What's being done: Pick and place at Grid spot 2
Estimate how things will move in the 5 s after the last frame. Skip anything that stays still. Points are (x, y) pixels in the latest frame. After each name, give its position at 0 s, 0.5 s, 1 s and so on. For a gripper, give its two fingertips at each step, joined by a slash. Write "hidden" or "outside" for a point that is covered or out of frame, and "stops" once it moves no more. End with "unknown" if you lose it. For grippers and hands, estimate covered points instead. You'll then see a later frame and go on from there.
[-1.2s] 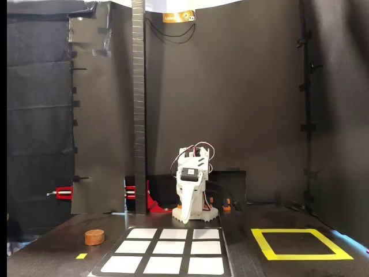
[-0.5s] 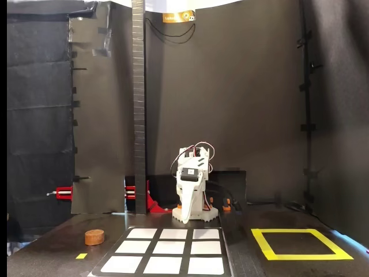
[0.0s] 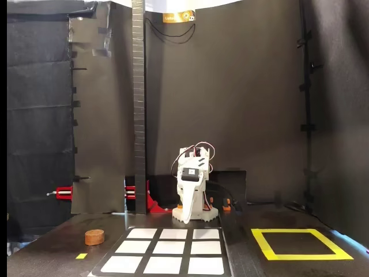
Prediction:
brown wooden cylinder: (95, 237) (95, 237) (95, 237) (95, 237) (95, 237) (95, 237) (95, 237) (93, 237) (92, 231) (108, 219) (140, 208)
gripper: (176, 218)/(176, 218) (167, 203)/(167, 203) (157, 215)/(157, 215) (128, 210)/(128, 210) (86, 202)/(86, 202) (83, 205)/(101, 213) (76, 232)/(93, 242) (77, 242)/(94, 253) (77, 244)/(86, 249) (89, 212)/(99, 216) (116, 202)/(124, 206)

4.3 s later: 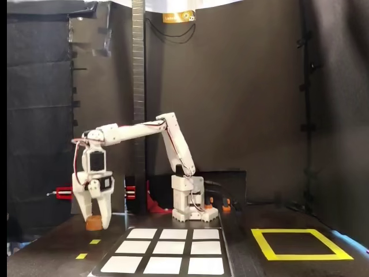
brown wooden cylinder: (95, 223) (127, 213) (159, 202) (165, 203) (159, 232) (159, 254) (163, 259) stops
gripper: (82, 228)/(91, 233) (97, 205)/(106, 209) (146, 207)/(150, 212) (159, 209)/(154, 214) (145, 246)/(138, 255) (151, 267)/outside (151, 266)/outside (158, 223)/(150, 234) (161, 206)/(159, 207) (161, 191)/(161, 191) (176, 194)/(176, 194)

